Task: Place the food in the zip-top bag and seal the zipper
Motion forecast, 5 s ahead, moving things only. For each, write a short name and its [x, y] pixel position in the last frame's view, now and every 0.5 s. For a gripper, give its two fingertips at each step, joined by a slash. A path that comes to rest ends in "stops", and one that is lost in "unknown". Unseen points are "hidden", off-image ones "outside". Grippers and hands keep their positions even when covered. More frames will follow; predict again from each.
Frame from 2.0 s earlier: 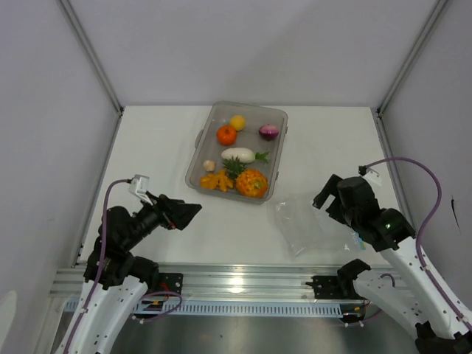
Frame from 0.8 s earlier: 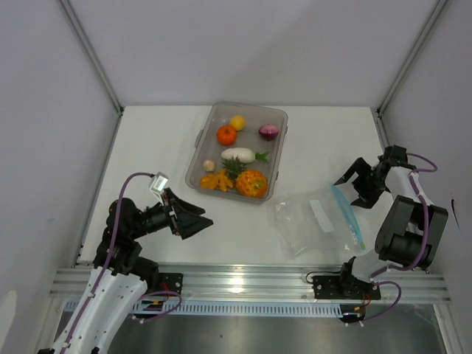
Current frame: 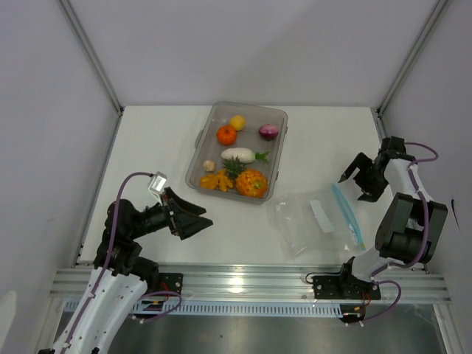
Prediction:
clear zip-top bag with blue zipper: [316, 222] [316, 222] [290, 228] [288, 231] [288, 231] [281, 238] [264, 252] [254, 256] [263, 243] [272, 231] [273, 228]
robot's left gripper: [206, 210]/[212, 219] [207, 211]/[213, 220] [208, 212]/[214, 220] [210, 213]/[214, 218] [230, 245]/[230, 245] [245, 248]/[245, 248] [247, 245]/[247, 245] [246, 243]/[246, 243] [239, 214]/[243, 216] [252, 190]/[259, 191] [253, 200]/[265, 200]
robot's right gripper: [340, 183]/[358, 198] [330, 191]/[346, 205] [306, 191]/[313, 197] [294, 198]/[307, 206] [294, 192]/[310, 201] [282, 205]/[296, 212] [273, 218]/[279, 221] [268, 225]/[268, 225] [281, 207]/[281, 207] [279, 209]/[279, 209] [269, 219]/[269, 219]

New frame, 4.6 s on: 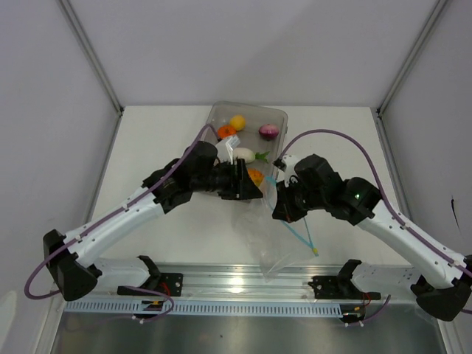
clear zip-top bag with blue zipper: [274, 227] [273, 229] [271, 230] [274, 231] [276, 233] [276, 235] [285, 230] [300, 222] [305, 223] [304, 221] [307, 217]
robot's left gripper: [252, 194]/[262, 195] [256, 200]/[269, 201] [266, 206]/[266, 206] [266, 208]/[266, 208] [263, 212]/[263, 212] [265, 213]/[265, 213] [268, 209]/[268, 209] [271, 209]/[271, 209] [279, 211]/[280, 212] [277, 206]/[284, 210] [248, 167]/[263, 177]
robot's right gripper: [273, 215]/[273, 215] [267, 220]/[267, 220] [260, 221]/[269, 215] [280, 200]/[308, 194] [283, 203]/[309, 200] [279, 217]/[296, 213] [290, 215]/[290, 215] [323, 194]/[323, 194] [326, 203]/[326, 203] [316, 204]/[316, 204] [317, 201]/[317, 201]

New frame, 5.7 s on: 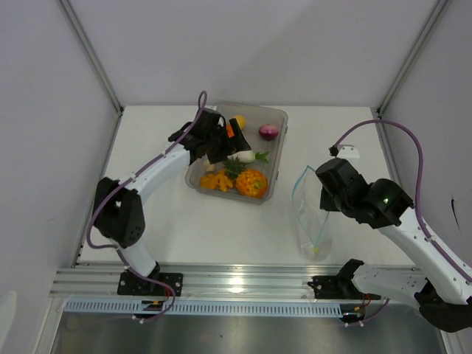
clear zip-top bag with blue zipper: [313, 213] [316, 211] [318, 209] [318, 208] [311, 204] [301, 200] [295, 200] [294, 199] [299, 201] [307, 205] [309, 206]
toy pineapple: [247, 178] [247, 178] [247, 178] [250, 181] [248, 173] [248, 170] [257, 183] [258, 167] [261, 161] stops
white toy radish with green leaves: [243, 156] [243, 156] [243, 156] [244, 156] [244, 157] [243, 158] [243, 160] [242, 151] [241, 143] stops
robot's left gripper: [229, 158]/[249, 149] [223, 169]/[244, 157] [222, 174]/[240, 161] [235, 167]/[235, 167] [232, 150]/[232, 150] [234, 135]/[234, 135] [235, 128]/[235, 128] [230, 162]/[244, 159] [246, 137]/[268, 133] [253, 150]/[275, 148] [256, 160]/[275, 158]
robot's right gripper: [326, 197]/[326, 197] [331, 195]/[331, 195] [333, 194]/[333, 194] [333, 193]/[333, 193] [326, 188]/[326, 188] [313, 181]/[313, 181] [303, 182]/[303, 182] [301, 181]/[301, 181] [310, 184]/[310, 184] [317, 189]/[317, 189] [321, 191]/[321, 191]

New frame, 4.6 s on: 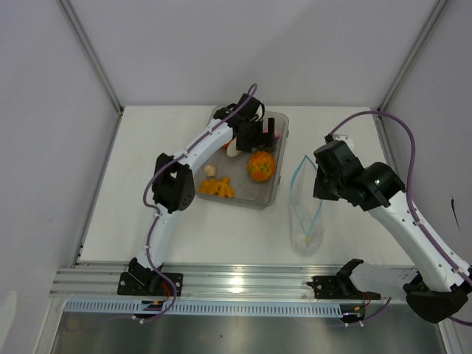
clear zip-top bag with blue zipper: [308, 206] [309, 206] [310, 207] [308, 206] [305, 205] [302, 204] [293, 209] [290, 213] [308, 218] [319, 228] [319, 229]
toy pineapple: [261, 161] [261, 164] [260, 168] [254, 163] [248, 159] [251, 162] [269, 161] [281, 164] [282, 182] [284, 197] [277, 197]
robot's left gripper: [253, 152]/[275, 151] [256, 160]/[275, 158] [255, 166]/[272, 163] [248, 167]/[265, 163] [241, 150]/[258, 148] [249, 152]/[258, 154] [264, 147]/[274, 150] [274, 147]/[287, 151] [274, 166]/[287, 177] [281, 184]/[291, 198] [278, 159]/[278, 159]
robot's right gripper: [318, 190]/[318, 190] [322, 192]/[322, 192] [321, 192]/[321, 192] [315, 190]/[315, 190] [312, 187]/[312, 187] [309, 186]/[309, 186] [298, 189]/[298, 189] [292, 192]/[292, 192] [300, 188]/[300, 188] [297, 189]/[297, 189] [289, 189]/[289, 189]

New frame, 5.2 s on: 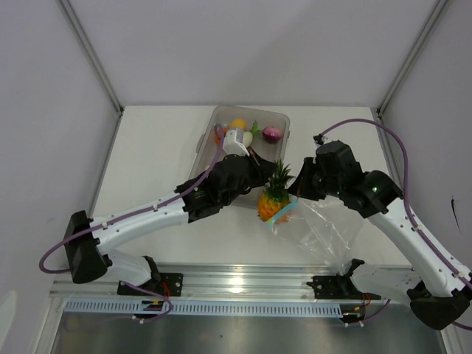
clear zip-top bag with blue zipper: [319, 230] [319, 218] [312, 201] [298, 189] [282, 179] [290, 180] [297, 182] [303, 187] [304, 197] [294, 202] [281, 212]
toy pineapple: [275, 198] [276, 196] [270, 187] [258, 182] [248, 180] [246, 180] [246, 180] [241, 180] [235, 171] [240, 161] [252, 169]
robot's left gripper: [275, 164]/[275, 164] [270, 165]/[270, 165] [255, 158]/[257, 157] [213, 164]/[235, 156] [221, 164]/[243, 155] [229, 164]/[252, 156] [233, 173]/[255, 168] [240, 176]/[247, 174] [236, 155]/[243, 153] [247, 139]/[252, 139] [255, 140]/[258, 141]
robot's right gripper: [289, 189]/[289, 189] [284, 182]/[284, 182] [274, 167]/[274, 167] [270, 163]/[270, 163] [280, 158]/[280, 158] [295, 160]/[295, 160] [302, 163]/[302, 163] [309, 169]/[309, 169] [309, 178]/[309, 178] [298, 183]/[298, 183] [285, 188]/[285, 188]

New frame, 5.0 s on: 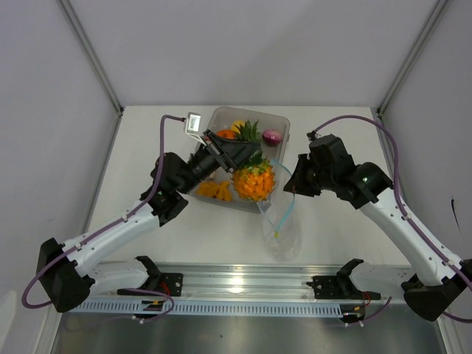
clear zip-top bag with blue zipper: [281, 212] [278, 214] [275, 216] [273, 215] [275, 210] [278, 209] [280, 209] [284, 210] [289, 211] [296, 207] [308, 202]
toy pineapple: [252, 169] [257, 167] [260, 176] [257, 173] [261, 170] [264, 175] [266, 181] [267, 188] [268, 197] [277, 199] [288, 206]
robot's left gripper: [256, 141]/[259, 142] [263, 137]/[263, 139] [262, 151]/[262, 153] [256, 149]/[259, 153] [261, 143]/[267, 143] [270, 171]/[278, 171] [264, 167]/[271, 166] [251, 167]/[258, 163] [248, 178]/[262, 171] [238, 177]/[262, 171] [212, 152]/[228, 153]
robot's right gripper: [285, 188]/[285, 188] [279, 189]/[279, 189] [279, 189]/[279, 189] [275, 186]/[275, 186] [279, 181]/[279, 181] [280, 176]/[280, 176] [285, 178]/[285, 178] [280, 174]/[280, 174] [278, 174]/[278, 174] [281, 173]/[281, 173] [294, 180]/[294, 180]

